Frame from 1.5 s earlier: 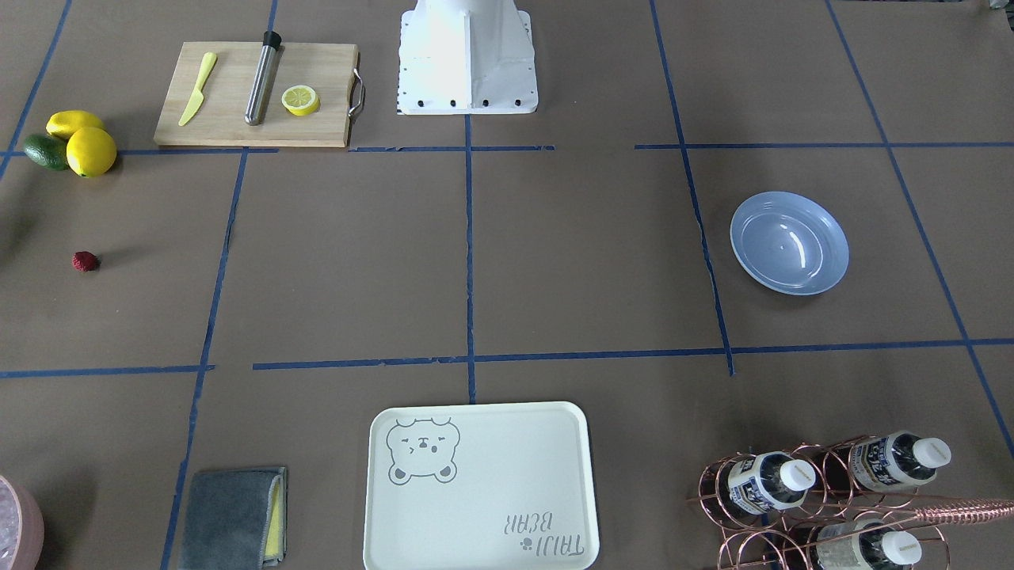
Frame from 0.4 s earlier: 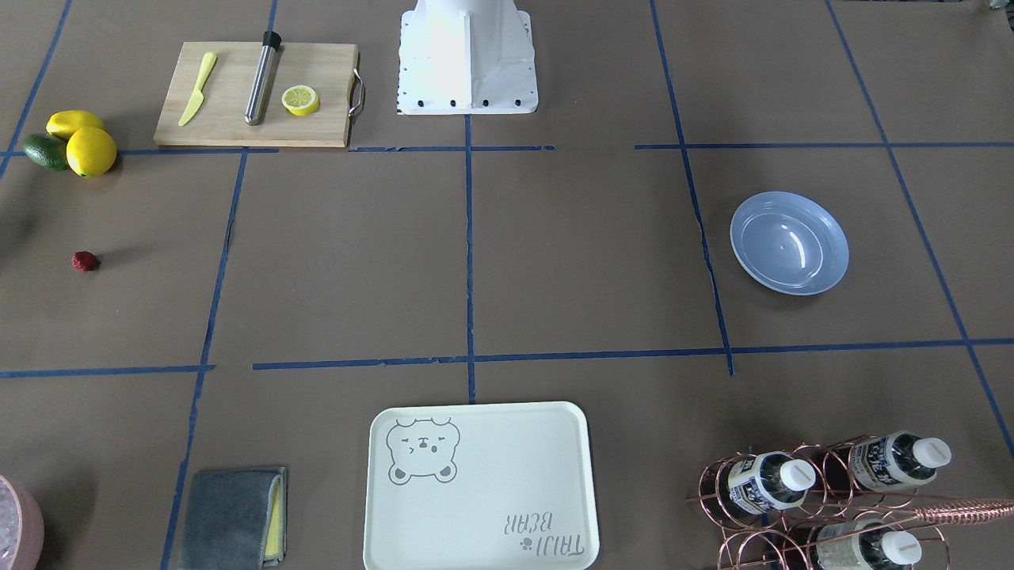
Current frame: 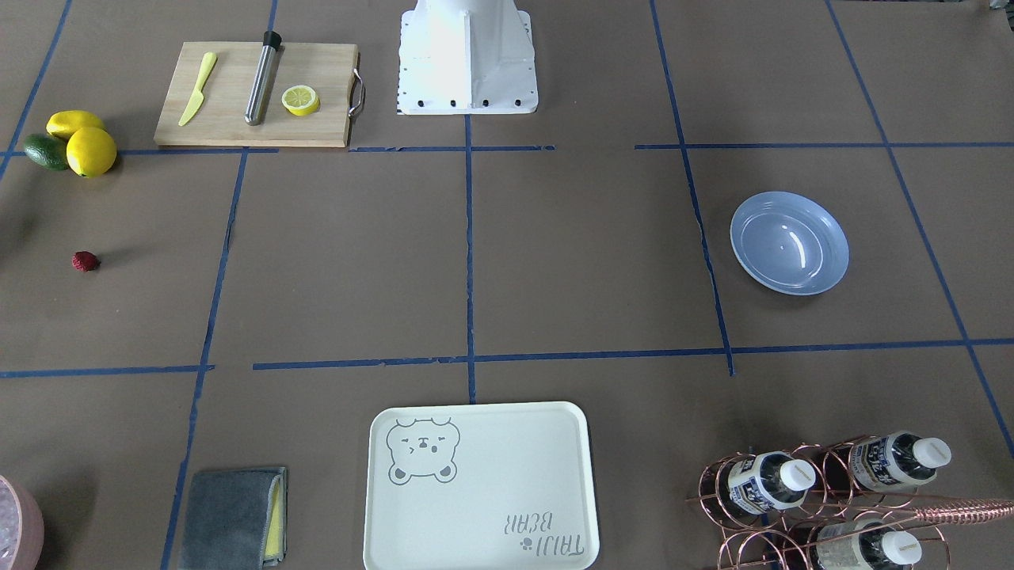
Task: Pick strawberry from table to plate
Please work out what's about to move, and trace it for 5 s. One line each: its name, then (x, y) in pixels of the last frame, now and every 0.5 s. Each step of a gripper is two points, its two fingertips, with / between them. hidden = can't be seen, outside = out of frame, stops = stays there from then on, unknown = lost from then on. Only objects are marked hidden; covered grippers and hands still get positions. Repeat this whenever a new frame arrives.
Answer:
light blue plate: (789, 242) (789, 242) (789, 242) (787, 242) (783, 241) (738, 235) (607, 218) (477, 201) (471, 215) (465, 228) (463, 233)
robot's left gripper: outside (964, 230)/(909, 218) (898, 239)/(850, 229) (874, 255)/(828, 244) (849, 255)/(818, 246) (812, 247)/(805, 245) (686, 226)/(684, 225) (534, 206)/(532, 205) (517, 228)/(515, 228) (523, 232)/(507, 230) (529, 227)/(493, 221)
robot's right gripper: outside outside outside outside outside outside outside outside outside outside (58, 230)/(1, 236)

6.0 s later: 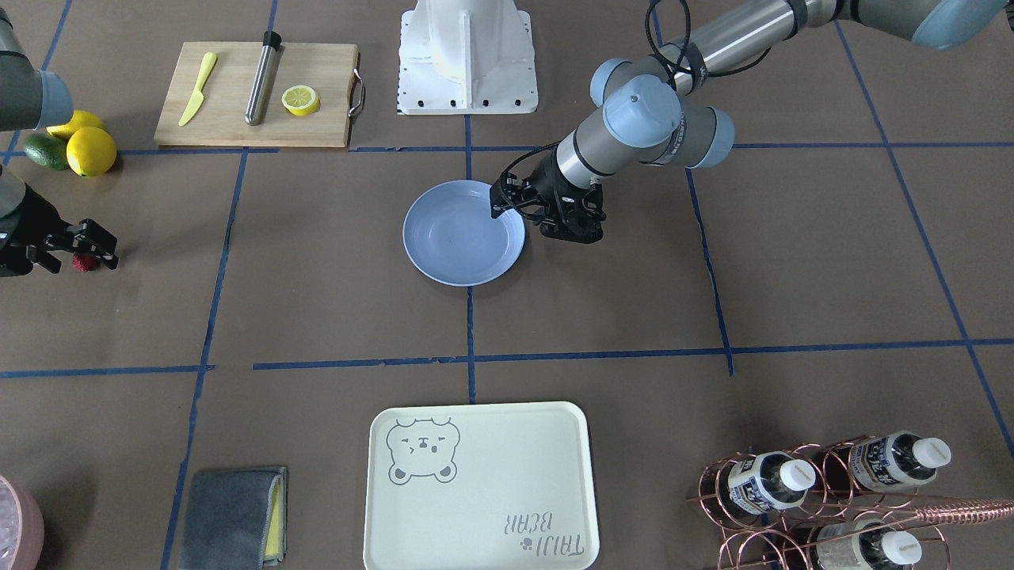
red strawberry: (86, 261) (86, 260) (86, 259) (168, 250) (292, 237) (416, 225) (451, 226) (457, 232) (463, 238) stops
robot's left gripper: (529, 224)/(490, 217) (528, 222)/(490, 215) (528, 221)/(489, 215) (535, 214)/(497, 207) (577, 205)/(539, 194) (624, 207)/(586, 194) (627, 209)/(587, 196) (626, 209)/(586, 196) (626, 209)/(586, 196) (629, 210)/(589, 197) (690, 227)/(642, 211)
robot's right gripper: (116, 266)/(61, 269) (110, 263)/(62, 266) (101, 262)/(82, 264) (133, 248)/(114, 250) (297, 232)/(281, 233) (444, 227)/(427, 226) (472, 228)/(455, 227) (475, 238)/(459, 237) (478, 242)/(460, 240) (485, 232)/(440, 227) (371, 212)/(319, 208)

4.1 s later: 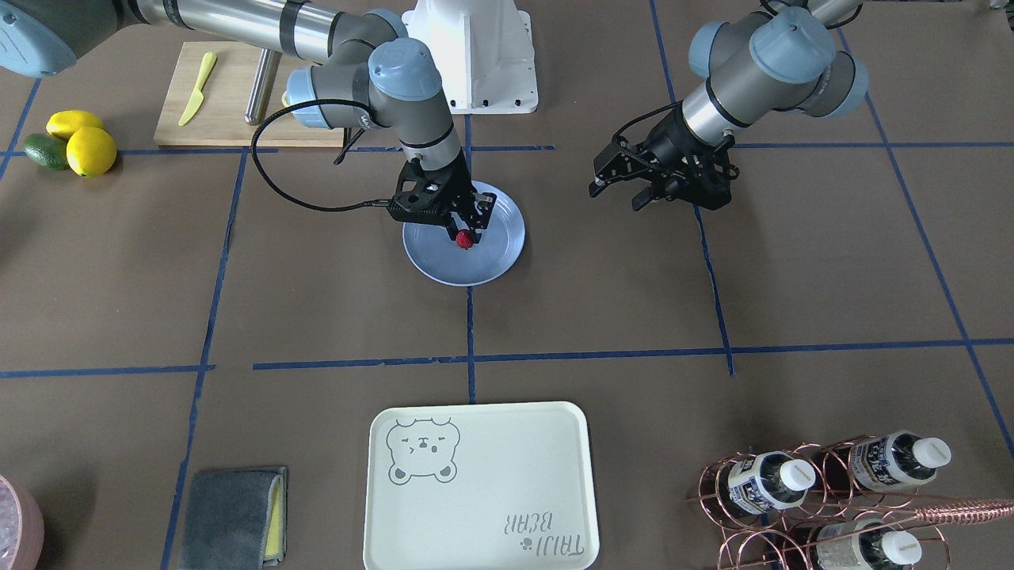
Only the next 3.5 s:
robot's left gripper: (626, 209)/(586, 196) (632, 211)/(592, 198) (709, 232)/(661, 215) (885, 250)/(825, 229) outside/(973, 200) outside/(1001, 184) outside/(1002, 183) outside
robot's right gripper: (479, 242)/(459, 240) (476, 226)/(429, 221) (342, 213)/(289, 211) (121, 218)/(59, 223) outside outside stops

